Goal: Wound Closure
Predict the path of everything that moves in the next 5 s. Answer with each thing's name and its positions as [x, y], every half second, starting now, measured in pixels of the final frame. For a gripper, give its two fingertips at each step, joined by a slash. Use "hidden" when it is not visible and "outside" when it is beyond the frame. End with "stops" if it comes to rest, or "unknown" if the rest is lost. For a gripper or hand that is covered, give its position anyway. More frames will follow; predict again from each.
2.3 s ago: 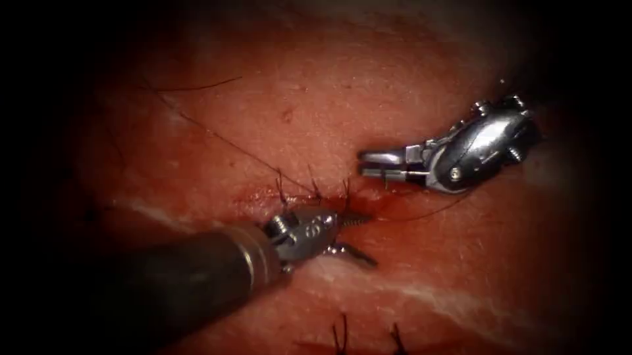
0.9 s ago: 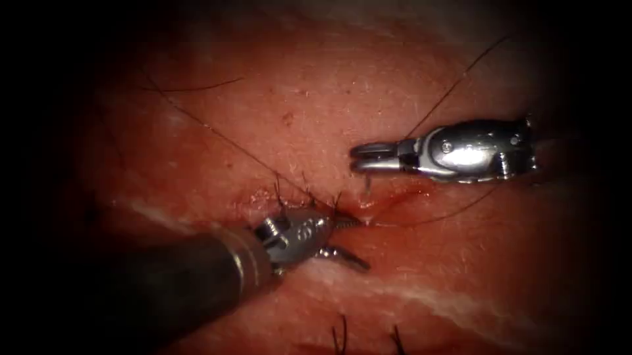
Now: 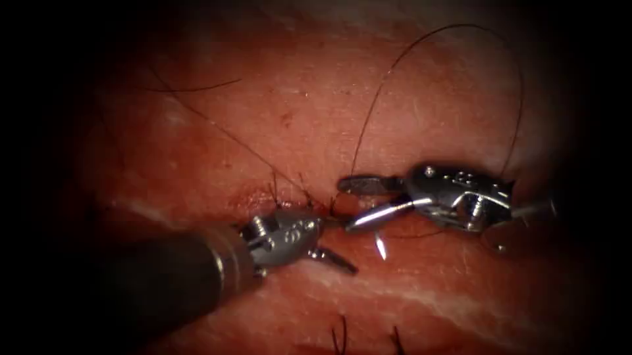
curved suture needle: [370, 214] [371, 207] [371, 205] [370, 198] [358, 192] [373, 233] [378, 250] [378, 252] [378, 253] [378, 253] [381, 262]
black suture thread: [385, 133] [389, 129] [385, 130] [383, 118] [375, 118] [374, 139] [370, 152] [364, 159] [358, 167] [355, 171] [352, 174]
left gripper: [350, 223]/[357, 272] [366, 229]/[358, 279] [384, 208]/[373, 250] [396, 225]/[388, 244] [387, 226]/[386, 237] [401, 259]/[400, 272] [401, 270]/[400, 290] [392, 266]/[391, 296] [382, 262]/[381, 302] [389, 266]/[387, 300] [402, 285]/[400, 308]
right gripper: [338, 184]/[347, 229] [385, 163]/[396, 208] [427, 148]/[439, 190] [412, 155]/[423, 196] [407, 155]/[417, 197] [403, 163]/[414, 206] [401, 169]/[412, 212] [400, 173]/[411, 216] [399, 177]/[410, 220] [395, 179]/[406, 222] [398, 186]/[408, 230]

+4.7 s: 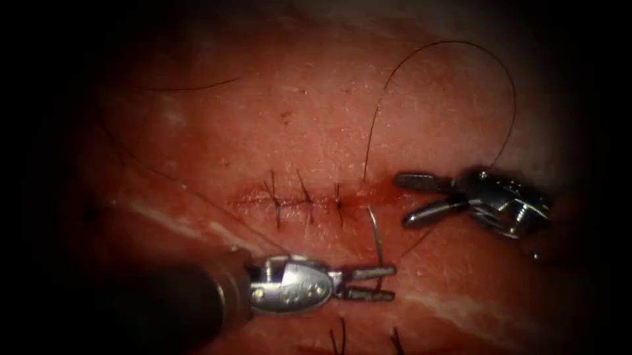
curved suture needle: [378, 252] [382, 268] [386, 283] [390, 298] [398, 146] [385, 165] [385, 225] [383, 226] [381, 226] [385, 228] [397, 231]
black suture thread: [355, 173] [349, 176] [342, 178] [336, 181] [346, 182] [335, 178] [318, 178] [316, 178] [315, 178] [319, 174] [327, 170]
left gripper: [396, 269]/[394, 297] [406, 296]/[404, 316] [416, 323]/[413, 336] [427, 350]/[423, 354] [445, 201]/[441, 224] [427, 216]/[423, 236] [421, 271]/[416, 288] [422, 273]/[417, 289] [423, 274]/[418, 290] [424, 272]/[416, 295] [386, 241]/[370, 321]
right gripper: [393, 179]/[403, 223] [401, 190]/[412, 234] [408, 201]/[421, 245] [416, 211]/[430, 256] [433, 239]/[446, 289] [418, 209]/[428, 248] [384, 190]/[389, 210] [378, 196]/[385, 216] [372, 203]/[380, 222] [368, 208]/[372, 220] [375, 208]/[376, 215]

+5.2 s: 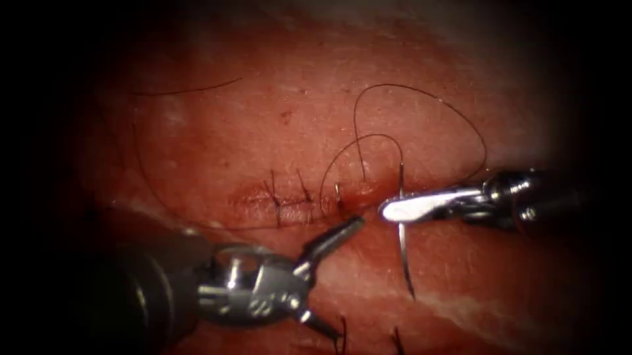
curved suture needle: [403, 232] [404, 234] [402, 233] [406, 229] [414, 217] [417, 213] [401, 191] [379, 204] [382, 224] [393, 225] [396, 224]
black suture thread: [330, 169] [329, 169] [328, 168] [330, 166] [333, 164] [334, 164] [344, 182] [356, 203] [382, 199] [399, 192] [400, 192]
left gripper: [361, 221]/[341, 337] [351, 212]/[350, 235] [356, 234]/[355, 242] [356, 240]/[356, 257] [329, 195]/[335, 252] [319, 209]/[322, 244] [352, 260]/[353, 270] [377, 288]/[377, 298] [360, 297]/[362, 334] [353, 257]/[355, 283] [372, 210]/[372, 218]
right gripper: [380, 207]/[382, 213] [380, 208]/[382, 214] [379, 208]/[381, 214] [384, 203]/[386, 209] [391, 196]/[394, 202] [393, 193]/[396, 199] [380, 173]/[383, 177] [364, 177]/[365, 186] [370, 189]/[370, 200] [382, 187]/[382, 198] [385, 186]/[386, 197]

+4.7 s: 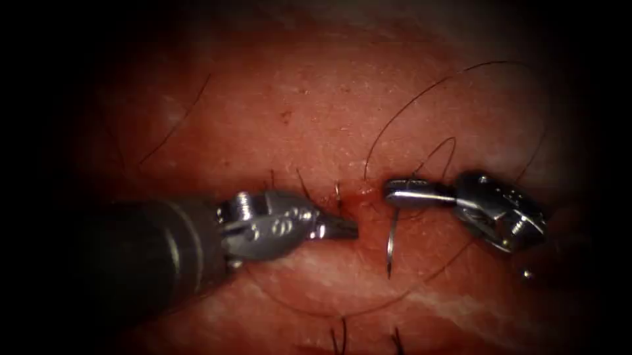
curved suture needle: [395, 225] [397, 222] [400, 210] [393, 191] [382, 158] [380, 157] [381, 157] [378, 166] [376, 176] [375, 181] [374, 181]
black suture thread: [400, 192] [404, 198] [423, 218] [420, 207] [411, 181] [413, 193] [414, 193] [413, 195] stops
left gripper: [357, 228]/[357, 236] [376, 201]/[375, 208] [372, 187]/[370, 193] [372, 182]/[370, 188] [369, 178]/[366, 183] [366, 191]/[363, 197] [359, 199]/[356, 205] [362, 209]/[359, 216] [365, 220]/[362, 227] [369, 239]/[366, 248] [373, 257]/[371, 266]
right gripper: [384, 186]/[385, 197] [386, 183]/[387, 195] [390, 172]/[391, 183] [386, 152]/[386, 163] [378, 116]/[376, 127] [374, 118]/[371, 129] [376, 116]/[373, 127] [372, 127]/[370, 139] [369, 139]/[366, 152] [366, 147]/[364, 160] [362, 148]/[361, 161]

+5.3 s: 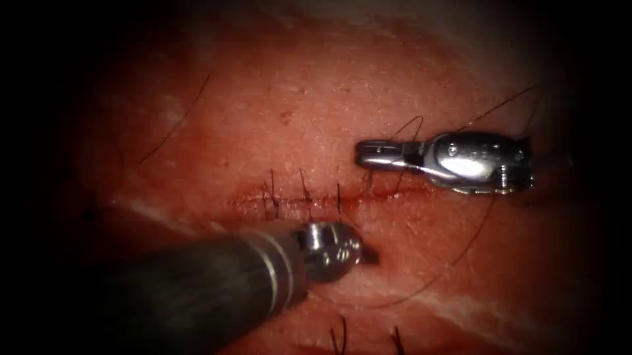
curved suture needle: [370, 181] [372, 186] [374, 191] [373, 194] [372, 193] [372, 190] [368, 198] [368, 206] stops
black suture thread: [413, 197] [413, 199] [413, 201] [413, 202] [412, 204] [411, 205] [410, 206] [411, 205] [414, 202] [416, 193] [418, 180]
left gripper: [378, 254]/[376, 263] [371, 252]/[369, 260] [364, 249]/[362, 257] [363, 250]/[361, 257] [365, 253]/[363, 259] [366, 256]/[363, 262] [363, 259]/[360, 265] [361, 259]/[358, 266] [359, 258]/[357, 265] [368, 252]/[366, 266] [383, 242]/[381, 270]
right gripper: [357, 147]/[357, 161] [356, 151]/[357, 165] [356, 155]/[357, 169] [352, 159]/[353, 171] [350, 158]/[351, 170] [348, 159]/[349, 169] [342, 170]/[343, 180] [347, 174]/[349, 188] [360, 170]/[363, 192] [379, 165]/[383, 192] [401, 159]/[407, 191]

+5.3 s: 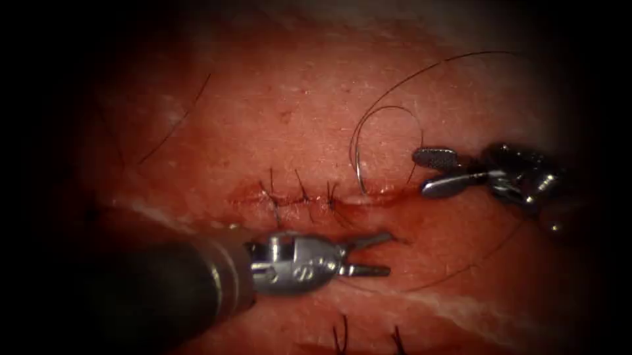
curved suture needle: [370, 203] [368, 203] [366, 202] [371, 241] [375, 280] [367, 301] [360, 311] [333, 301] [264, 278] [185, 239] [128, 202]
black suture thread: [420, 173] [418, 179] [417, 185] [418, 196] [419, 206] [416, 205] [416, 204] [412, 205] [400, 204] [380, 209] [359, 217]
left gripper: [392, 237]/[390, 272] [395, 235]/[394, 259] [398, 234]/[398, 247] [401, 279]/[399, 293] [404, 323]/[400, 340] [381, 345]/[375, 352] [364, 354]/[357, 354] [341, 348]/[334, 352] [280, 332]/[273, 345] [203, 294]/[195, 314] [141, 253]/[133, 274]
right gripper: [414, 156]/[422, 190] [412, 160]/[420, 195] [410, 165]/[418, 200] [413, 175]/[421, 212] [416, 185]/[424, 224] [398, 194]/[401, 244] [372, 203]/[373, 261] [356, 231]/[356, 279] [354, 287]/[354, 312] [354, 292]/[351, 328] [355, 248]/[350, 321]

